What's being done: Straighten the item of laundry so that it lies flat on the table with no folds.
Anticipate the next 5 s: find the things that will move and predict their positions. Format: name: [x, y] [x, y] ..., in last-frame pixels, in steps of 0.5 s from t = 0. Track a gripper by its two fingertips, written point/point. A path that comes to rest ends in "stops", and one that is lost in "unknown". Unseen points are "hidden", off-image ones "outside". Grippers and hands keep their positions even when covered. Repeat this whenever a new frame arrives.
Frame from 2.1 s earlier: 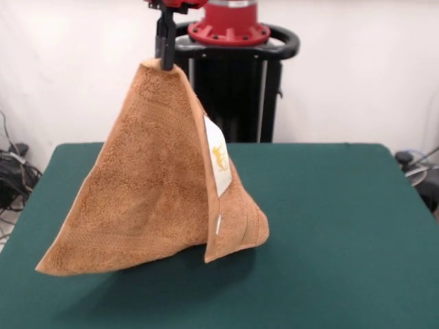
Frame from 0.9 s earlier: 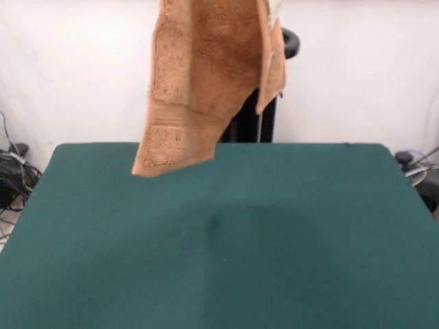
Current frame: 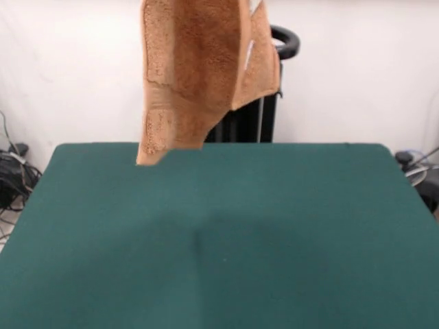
orange towel: [204, 37] [164, 54] [163, 63] [89, 286] [96, 287] [102, 288] stops
gripper: outside outside outside outside [24, 59]/[24, 59] [55, 95]/[55, 95] [33, 118]/[33, 118] [22, 151]/[20, 150] [45, 180]/[34, 169] [54, 182]/[43, 171] [93, 172]/[82, 163]

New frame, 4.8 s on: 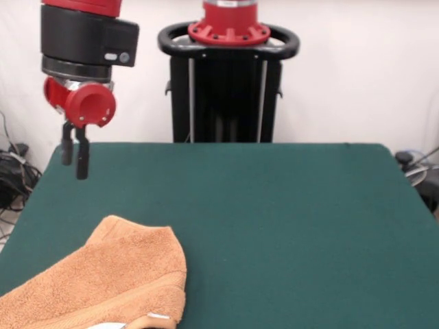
gripper: [84, 174]/[72, 164] [122, 167]/[112, 159] [148, 176]/[138, 168] [158, 177]/[145, 168] [148, 176]/[133, 167] [150, 193]/[134, 183] [184, 266]/[166, 253] [201, 282]/[183, 268] [186, 282]/[170, 268] [163, 293]/[148, 279] [129, 317]/[116, 301]

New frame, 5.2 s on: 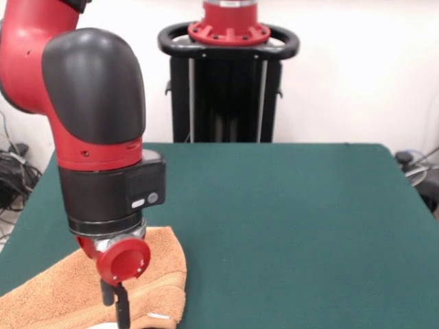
gripper: [122, 324]/[110, 307] [111, 324]/[98, 307] [98, 306]/[86, 289] [113, 289]/[103, 274] [168, 303]/[156, 288] [202, 323]/[189, 308] outside/[208, 319] outside/[228, 320] [225, 282]/[210, 268] [169, 245]/[158, 233] [132, 256]/[125, 242]

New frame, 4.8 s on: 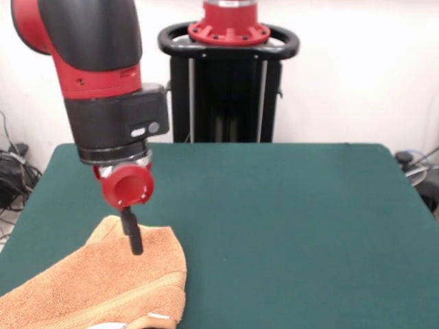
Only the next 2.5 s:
gripper: [141, 247]/[132, 234] [142, 273]/[134, 258] [190, 287]/[178, 272] [188, 287]/[176, 273] [166, 285]/[156, 270] [163, 286]/[154, 270]

